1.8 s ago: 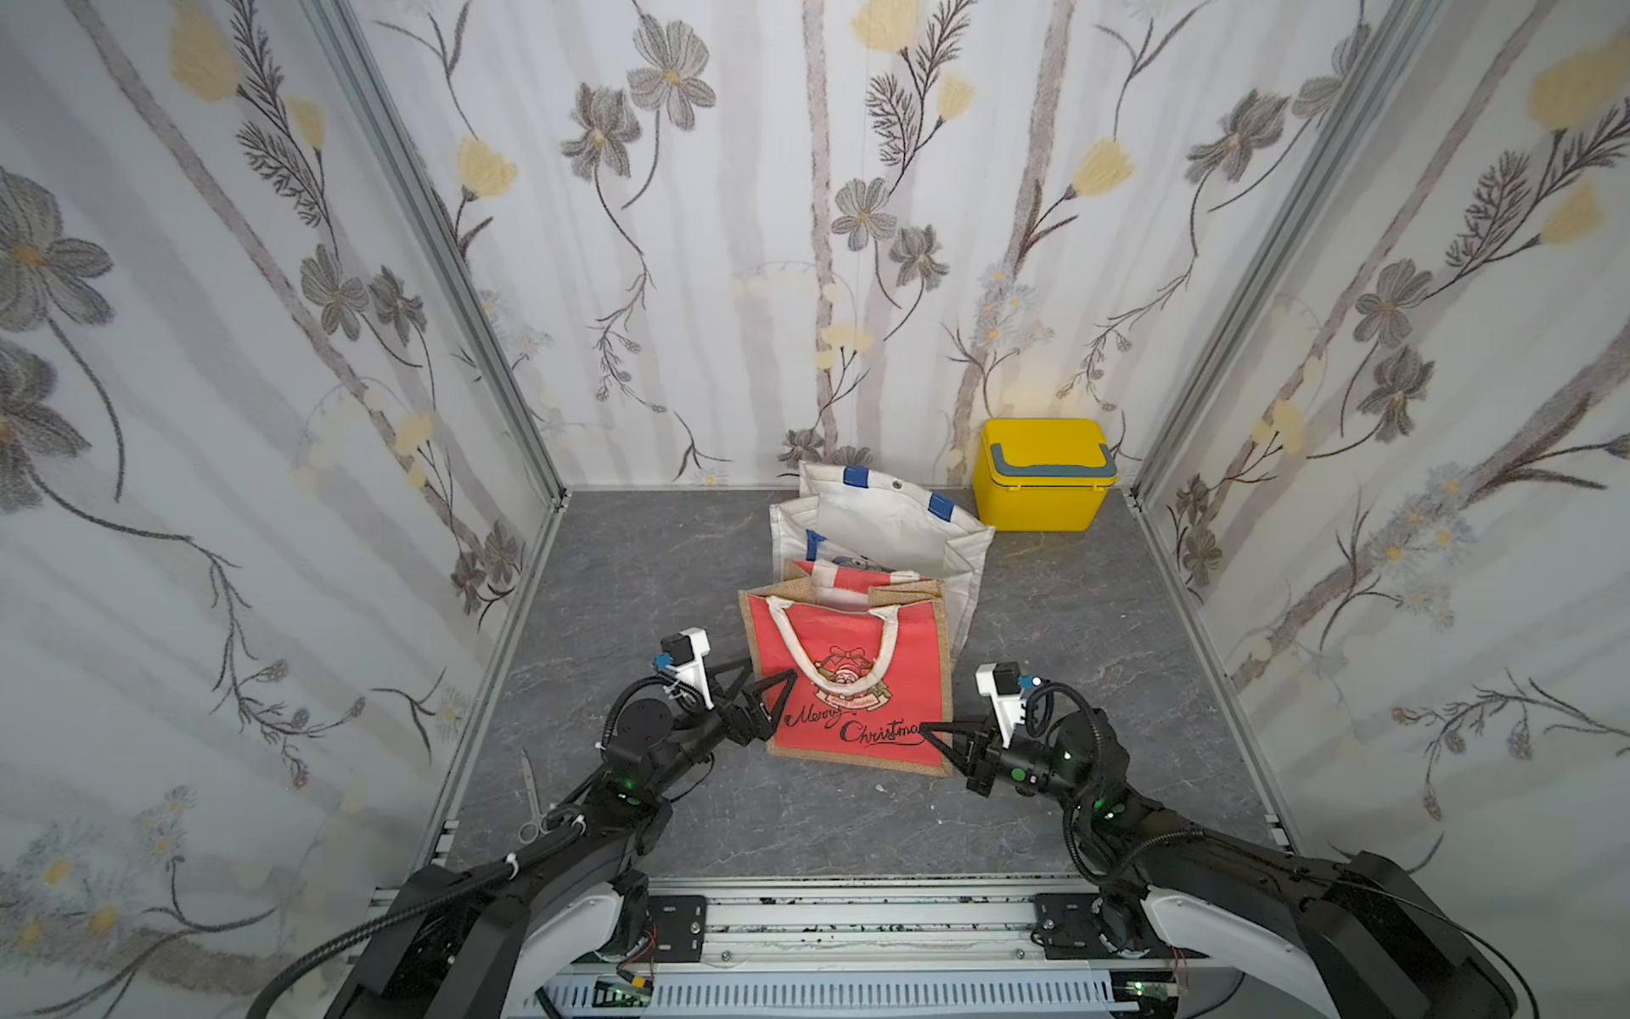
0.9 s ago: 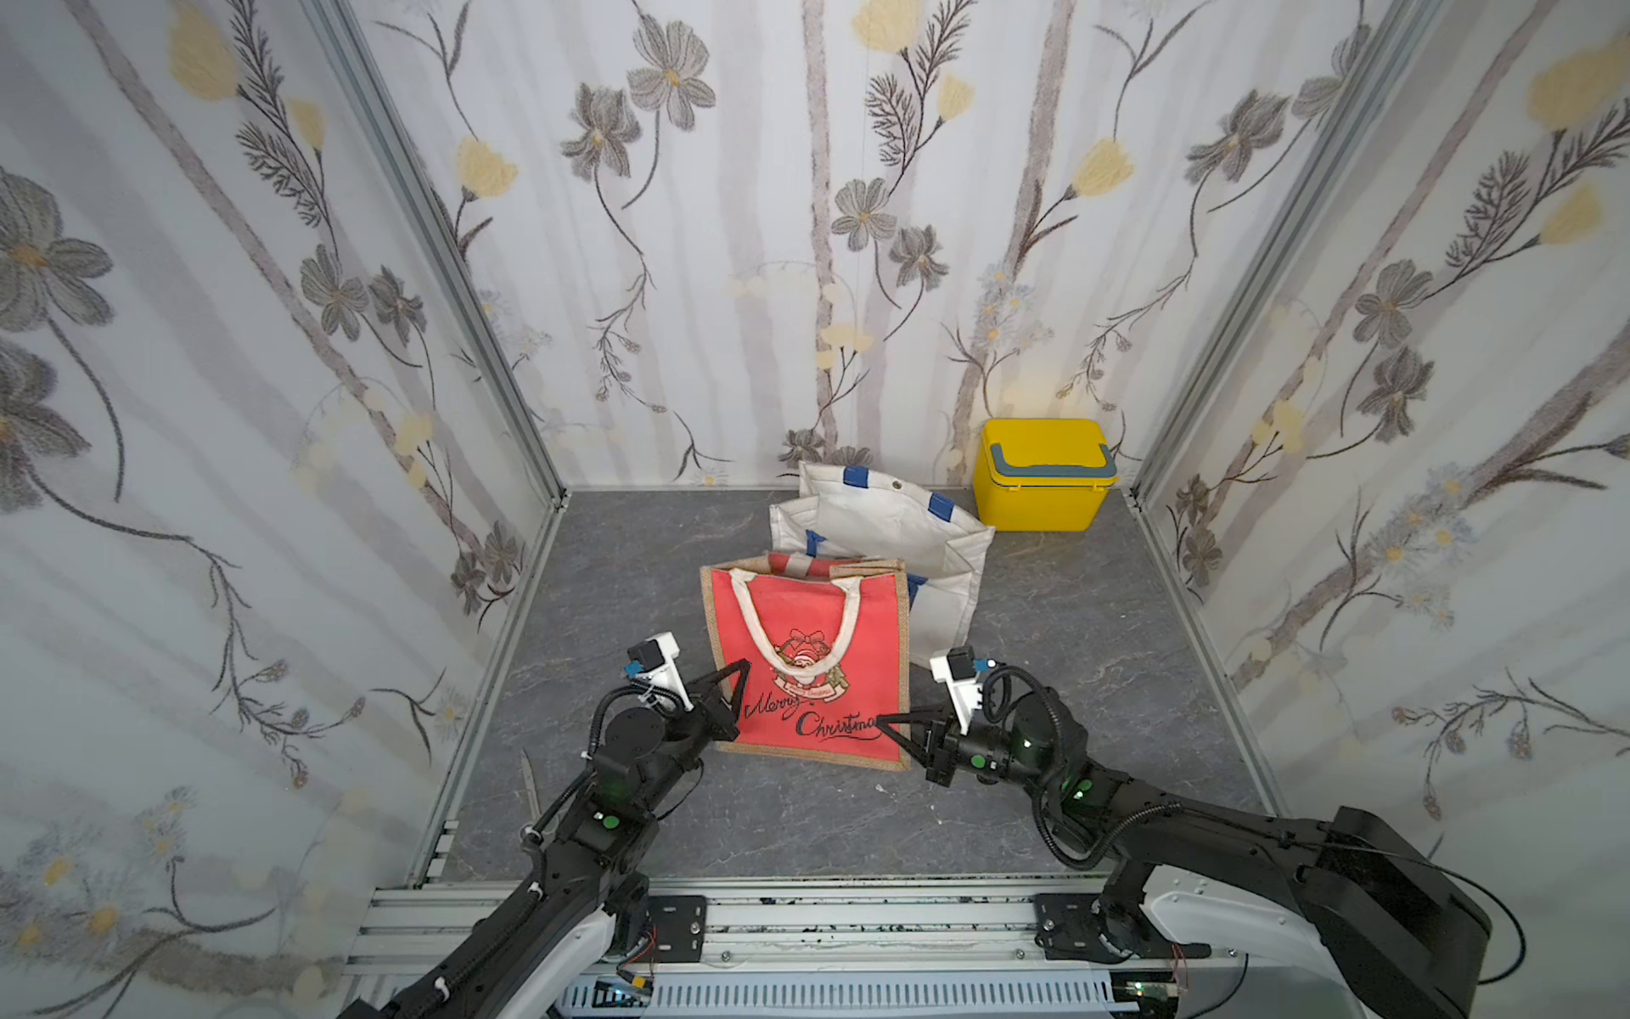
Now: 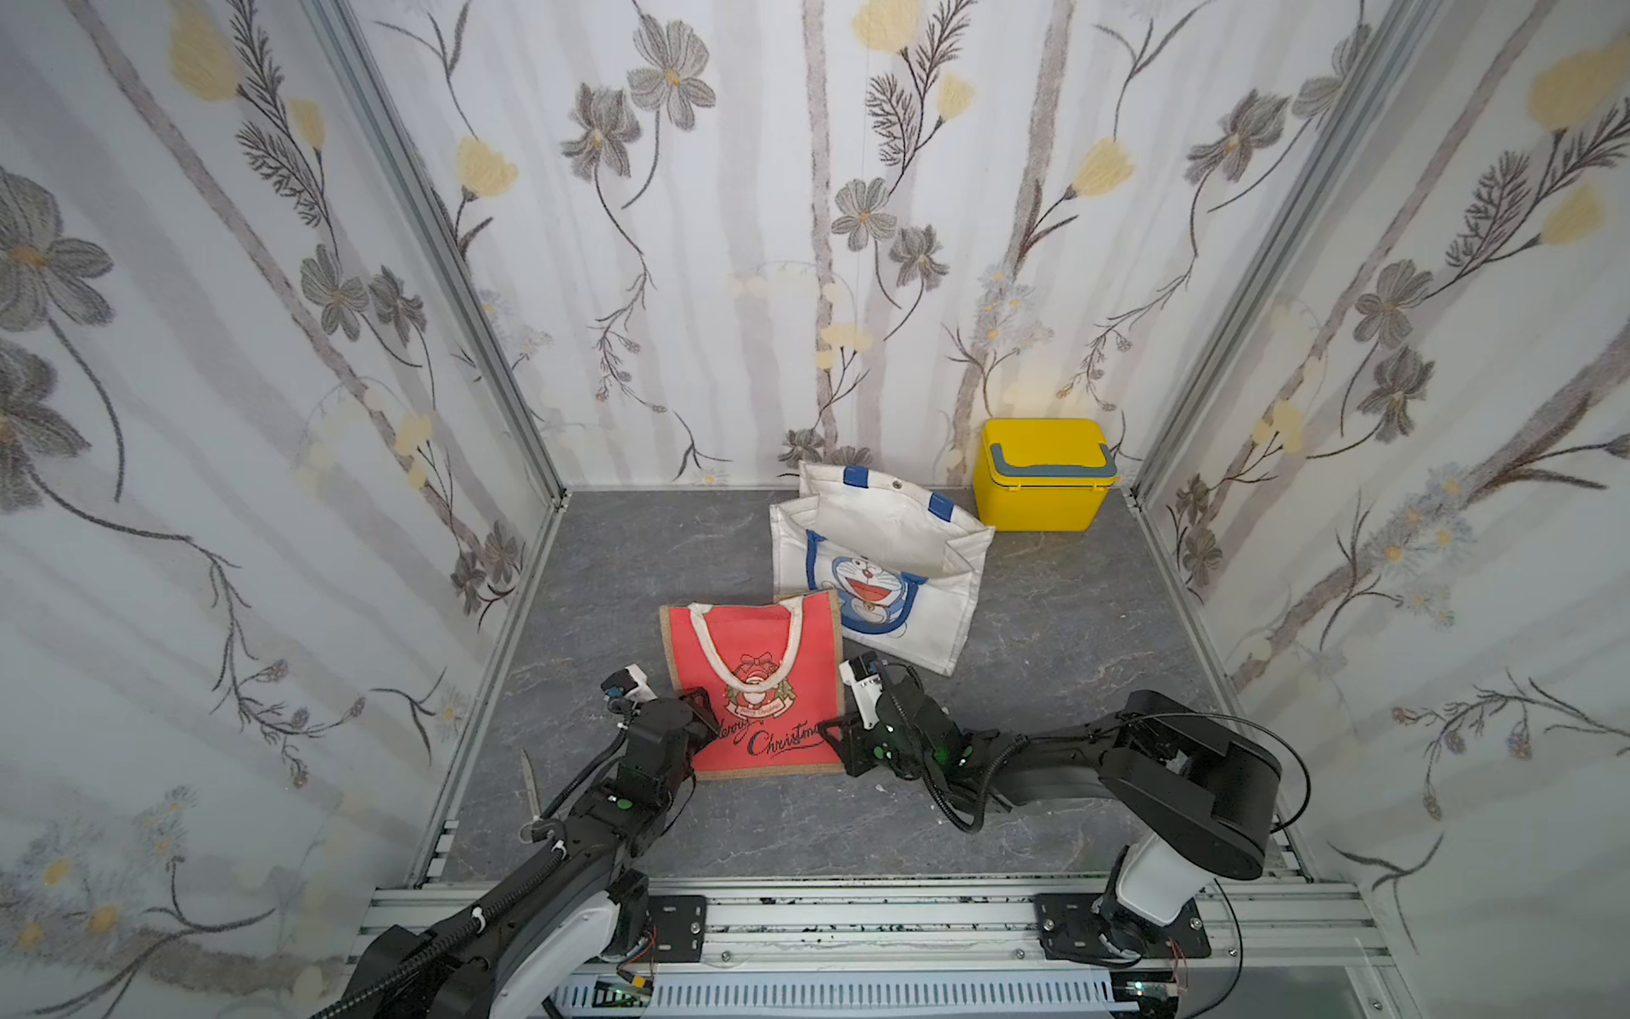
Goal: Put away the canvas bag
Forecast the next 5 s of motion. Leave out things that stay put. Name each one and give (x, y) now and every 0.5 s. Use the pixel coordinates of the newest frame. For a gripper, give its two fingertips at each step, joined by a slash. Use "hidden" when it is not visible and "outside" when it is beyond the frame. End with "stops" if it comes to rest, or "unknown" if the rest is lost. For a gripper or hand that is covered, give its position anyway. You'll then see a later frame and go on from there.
red Christmas tote bag: (754, 683) (759, 683) (759, 678) (699, 613) (705, 654) (724, 676) (728, 681) (717, 685) (713, 695) stops
robot's left gripper: (684, 707)/(702, 693) (657, 726)/(703, 688) (694, 717)/(698, 713) (652, 643)/(654, 642) (655, 691)/(656, 689) (635, 715)/(655, 689) (654, 685)/(666, 668) (680, 711)/(681, 710) (657, 708)/(663, 700) (647, 686)/(683, 643) (668, 699)/(678, 685)
robot's right gripper: (819, 729)/(829, 723) (819, 730)/(829, 722) (810, 718)/(815, 714) (751, 658)/(755, 655) (752, 685)/(765, 675) (776, 720)/(806, 697) (789, 719)/(836, 681) (780, 735)/(799, 715) (778, 733)/(824, 690) (756, 685)/(805, 642) (751, 690)/(772, 670)

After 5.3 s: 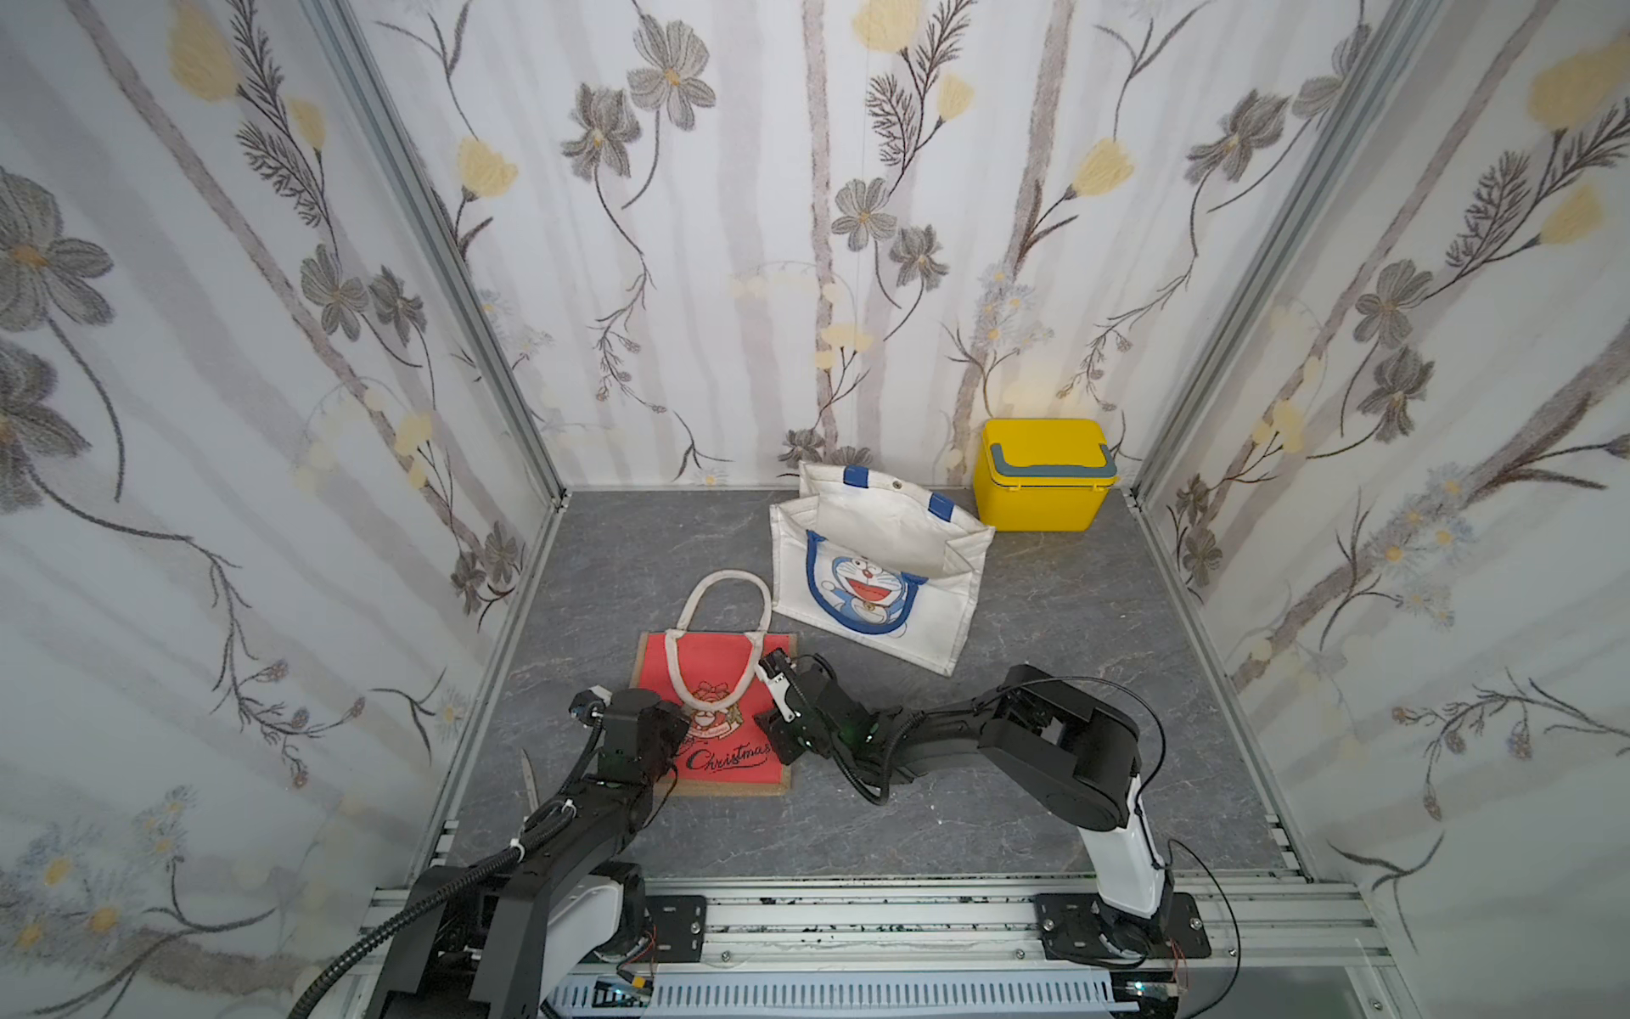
robot's left gripper: (666, 720)/(673, 708) (657, 736)/(661, 726) (658, 715)/(659, 713) (638, 730)/(639, 728) (643, 736)/(644, 733) (635, 743)/(647, 713) (636, 742)/(647, 712) (637, 742)/(648, 712) (631, 728)/(645, 692) (605, 734)/(627, 684) (631, 756)/(645, 725)
robot's right gripper: (758, 719)/(774, 702) (762, 733)/(775, 719) (722, 709)/(757, 662) (690, 708)/(710, 669) (695, 727)/(708, 697) (700, 711)/(701, 707) (704, 648)/(708, 641) (702, 610)/(734, 573) (700, 599)/(743, 555) (732, 706)/(772, 658) (771, 776)/(786, 756)

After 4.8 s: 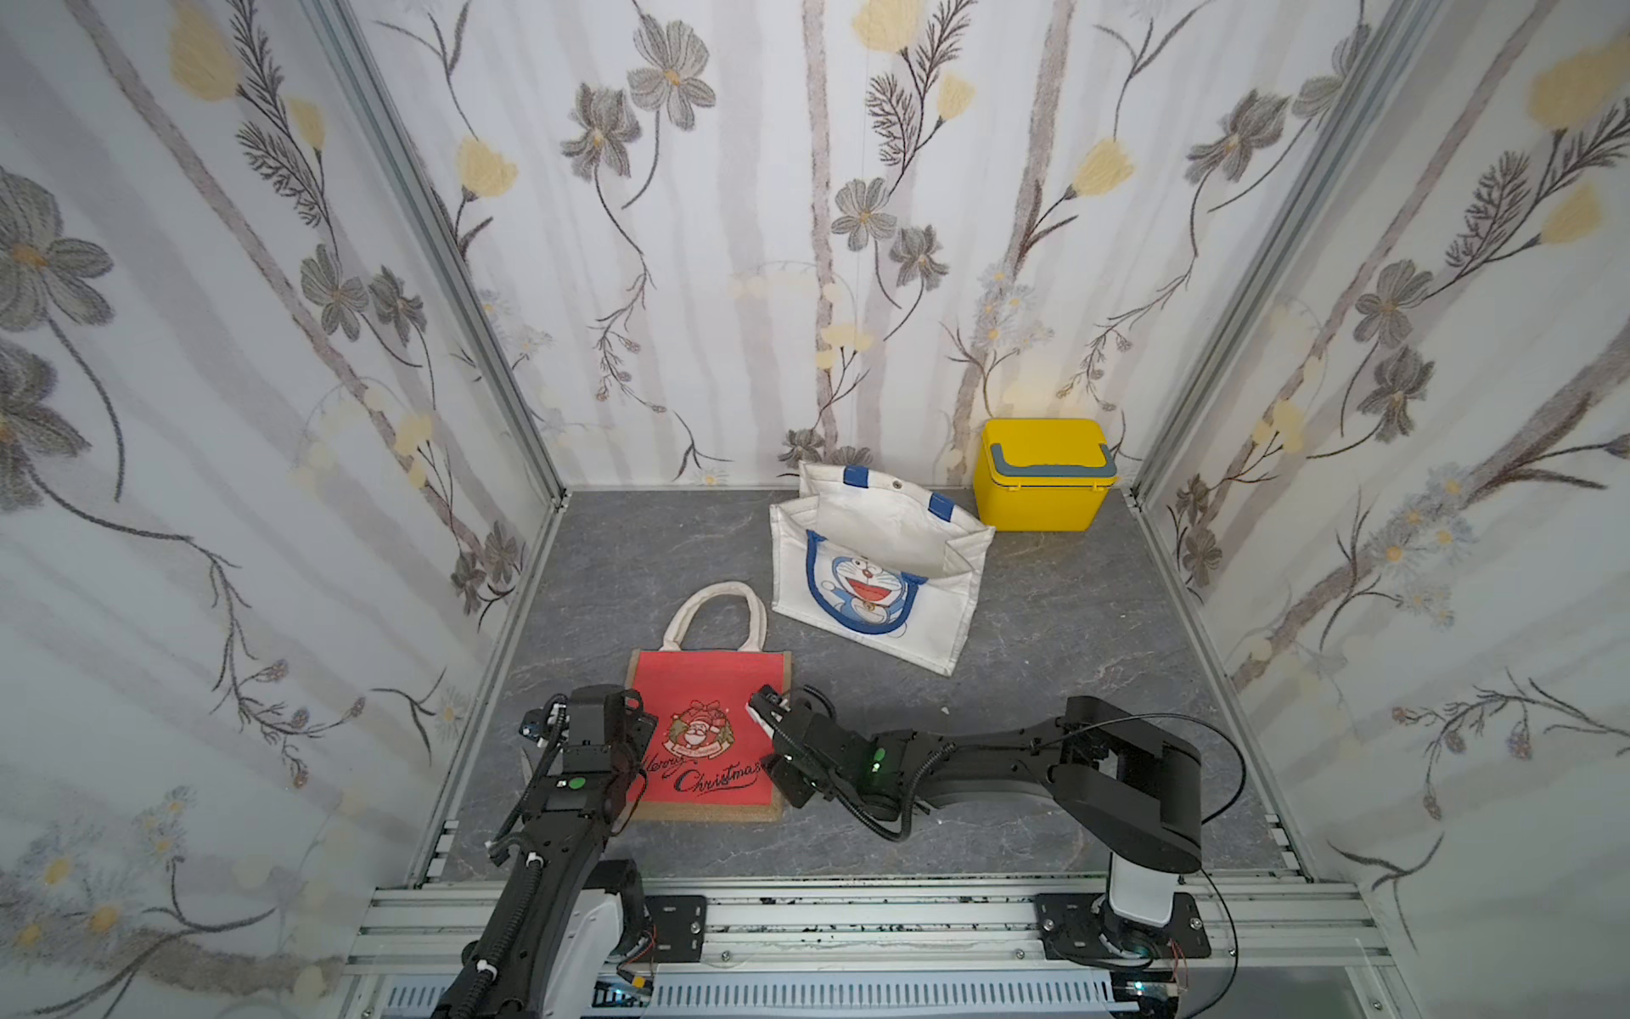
red Christmas tote bag: (705, 723) (703, 703) (693, 663) (664, 636) (641, 637) stops
robot's left gripper: (621, 752)/(638, 714) (631, 736)/(639, 716) (628, 694)/(633, 677) (604, 673)/(608, 654) (580, 674)/(585, 647) (566, 666)/(575, 612) (578, 620)/(596, 571) (684, 562)/(718, 536) (735, 571)/(776, 558) (725, 578)/(769, 566) (719, 590)/(766, 579)
robot's right gripper: (764, 763)/(785, 733) (761, 757)/(774, 740) (752, 702)/(764, 691) (725, 670)/(736, 659) (696, 670)/(708, 658) (672, 653)/(719, 608) (725, 603)/(786, 556) (838, 564)/(910, 525) (907, 531)/(976, 504) (862, 522)/(921, 490) (833, 539)/(860, 517)

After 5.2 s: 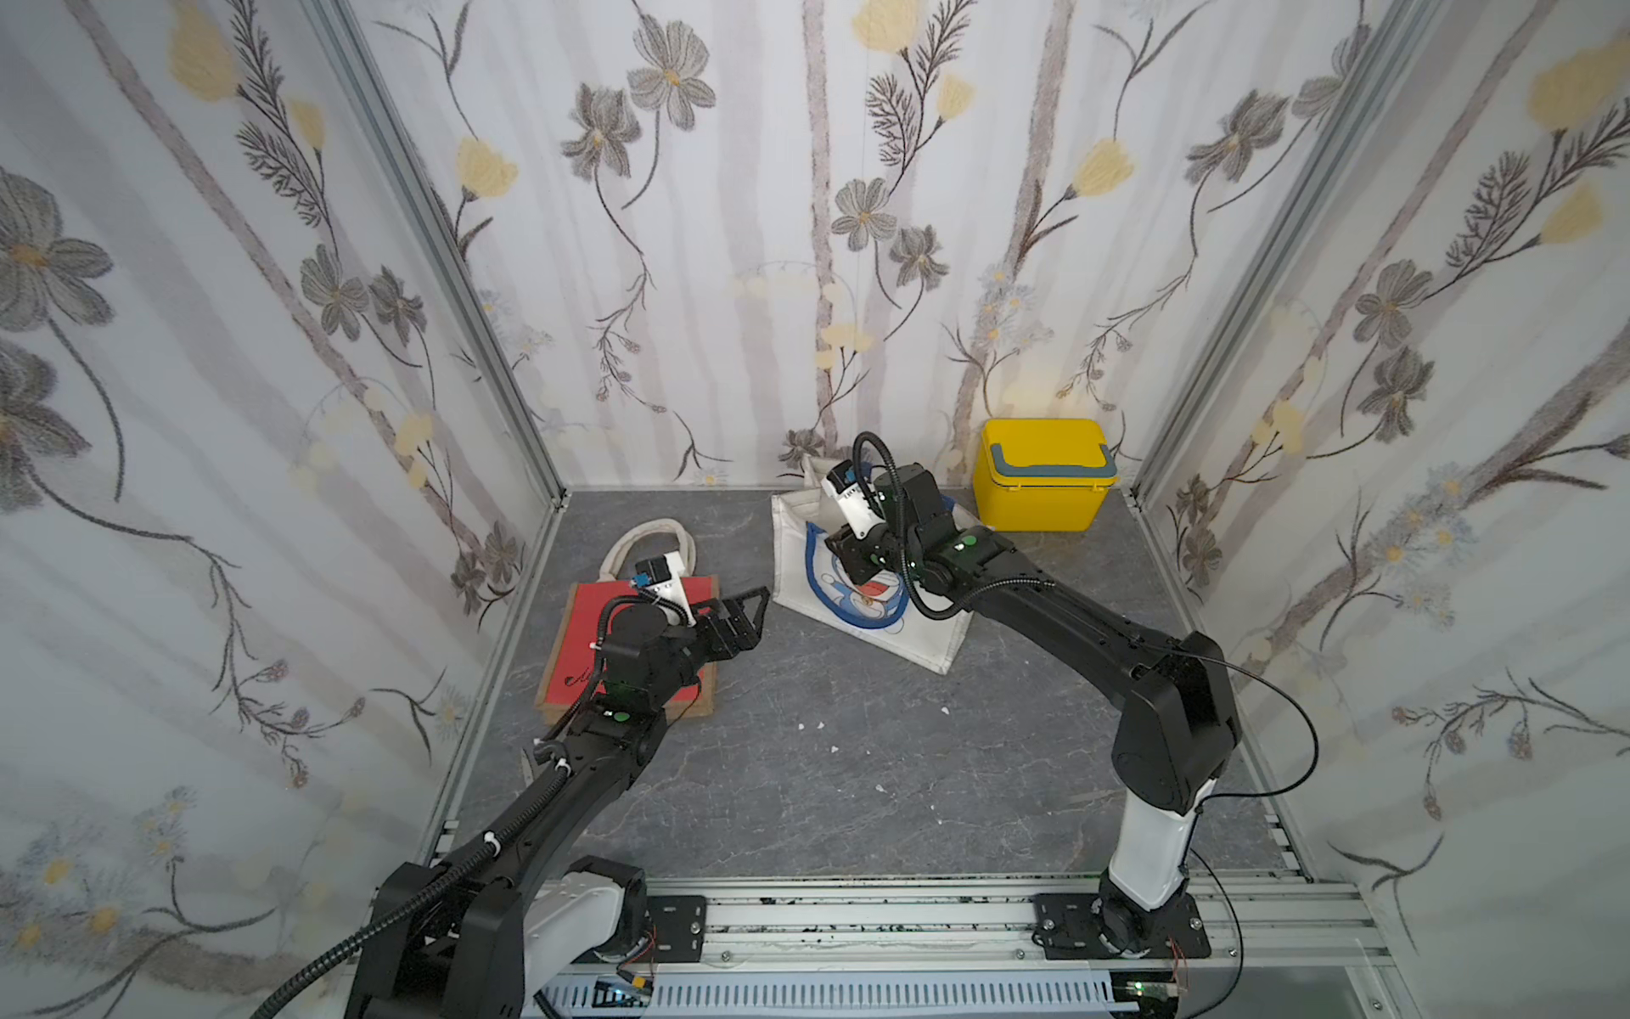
white Doraemon canvas bag: (879, 563) (889, 593) (902, 630) (913, 654) (923, 658) (923, 667) (922, 674) stops
robot's left gripper: (717, 600)/(764, 591) (714, 606)/(764, 605) (755, 635)/(797, 656) (810, 649)/(835, 675) (841, 653)/(847, 660) (840, 664)/(841, 666) (840, 670)/(841, 672) (835, 664)/(837, 666) (798, 638)/(845, 679) (835, 629)/(866, 670) (848, 650)/(858, 663)
robot's right gripper: (830, 541)/(844, 527) (844, 546)/(845, 544) (876, 644)/(877, 642) (899, 669)/(901, 663) (902, 677)/(912, 645) (891, 667)/(912, 615) (854, 671)/(863, 624) (850, 648)/(850, 643) (855, 652)/(855, 648) (857, 654)/(858, 649) (861, 660)/(865, 631)

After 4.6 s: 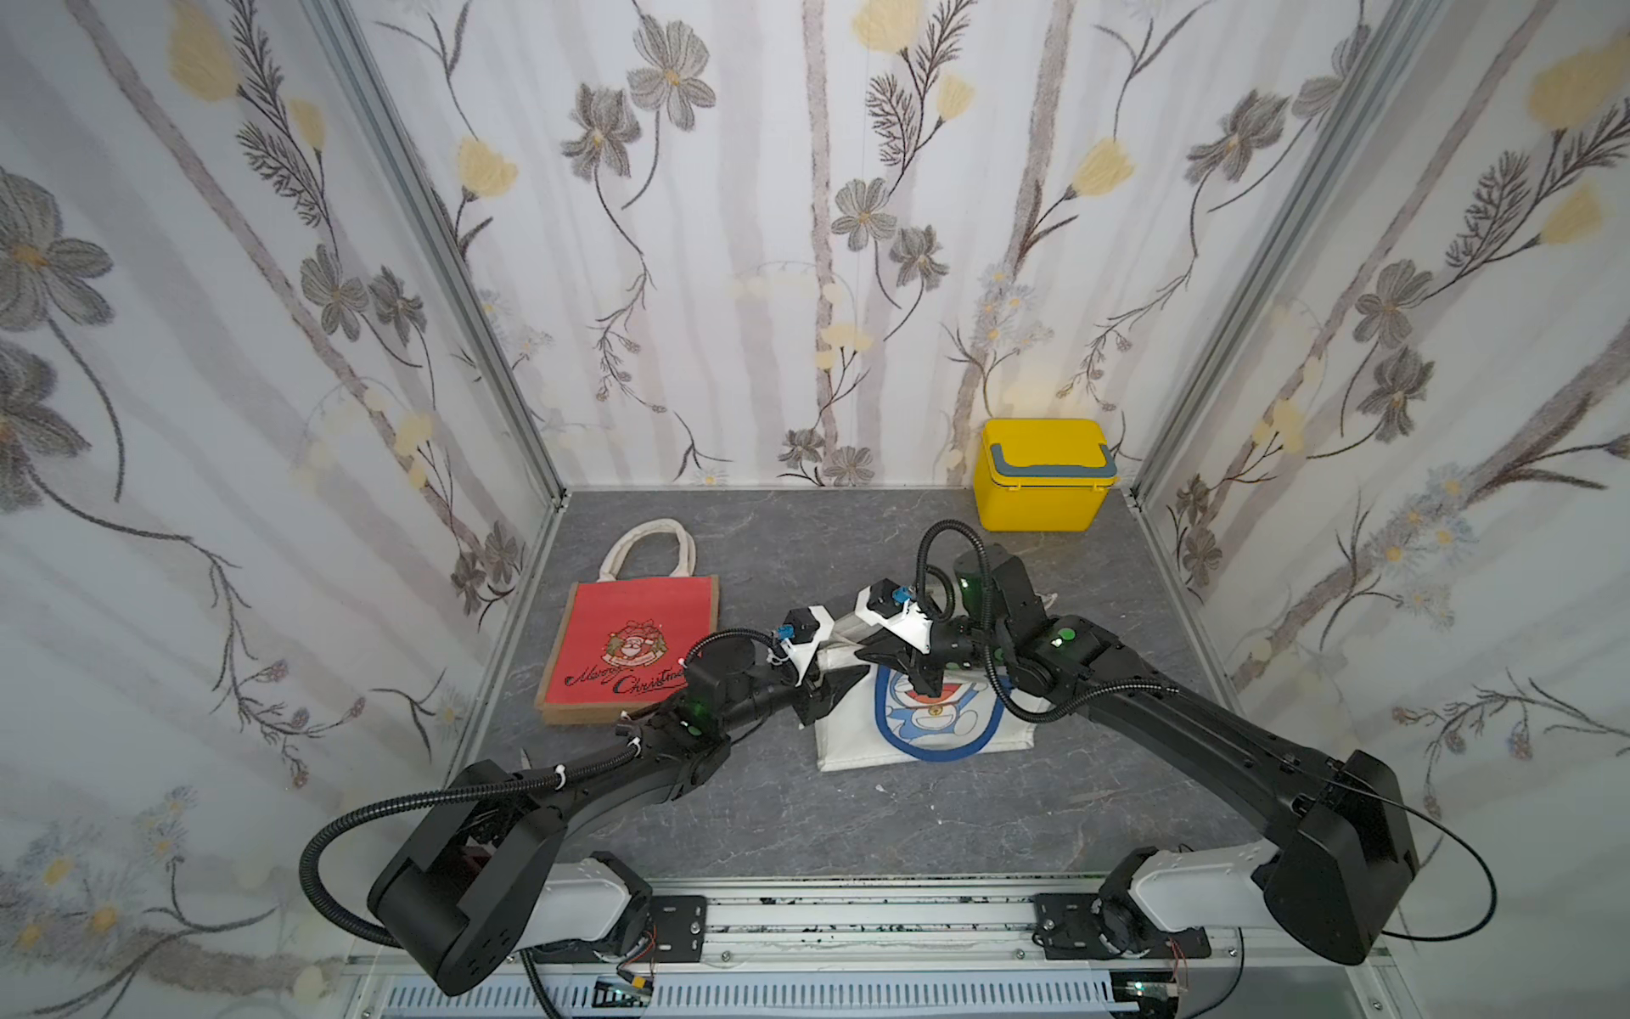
robot's left gripper: (844, 638)/(865, 666) (848, 651)/(857, 661) (850, 659)/(852, 662) (844, 667)/(846, 670) (835, 654)/(851, 672) (837, 652)/(840, 655) (834, 655)/(836, 658) (837, 645)/(843, 653) (836, 646)/(839, 649) (834, 641)/(837, 644) (797, 579)/(850, 616)
robot's right gripper: (858, 653)/(859, 648) (864, 656)/(869, 624) (863, 661)/(872, 593) (857, 659)/(859, 602) (875, 642)/(875, 637) (894, 650)/(896, 617) (917, 652)/(920, 623) (920, 632)/(920, 629) (915, 639)/(916, 629) (912, 645)/(919, 607) (914, 637)/(945, 577)

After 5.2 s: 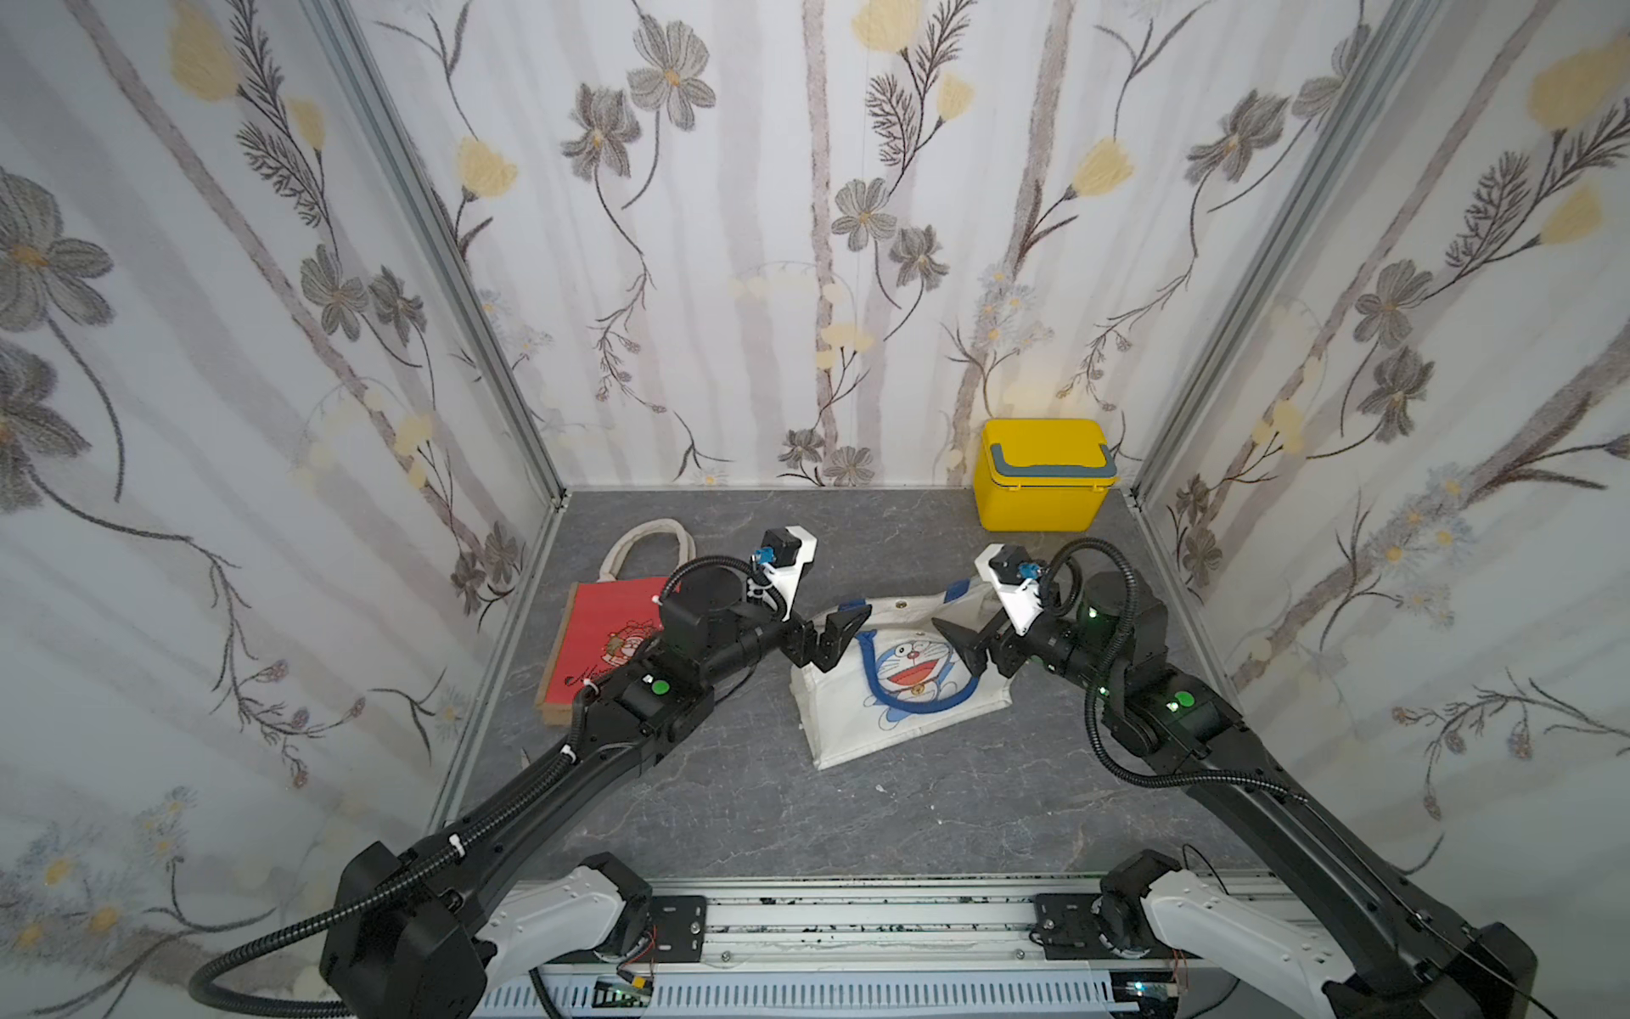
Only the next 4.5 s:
white Doraemon canvas bag: (902, 673) (904, 670) (904, 670) (904, 670) (904, 670) (888, 672) (873, 674) (863, 676) stops
robot's left gripper: (814, 564)/(867, 608) (883, 560)/(927, 610) (922, 585)/(960, 639) (934, 611)/(967, 668) (917, 611)/(943, 653) (926, 616)/(928, 619) (897, 623)/(899, 626) (883, 607)/(897, 636) (901, 596)/(923, 641) (922, 613)/(931, 630)
robot's right gripper: (938, 622)/(984, 563) (1011, 604)/(1067, 582) (1004, 609)/(1036, 593) (1006, 609)/(1031, 598) (1009, 607)/(1026, 599) (995, 616)/(1021, 593) (975, 651)/(996, 613) (955, 637)/(960, 627) stops

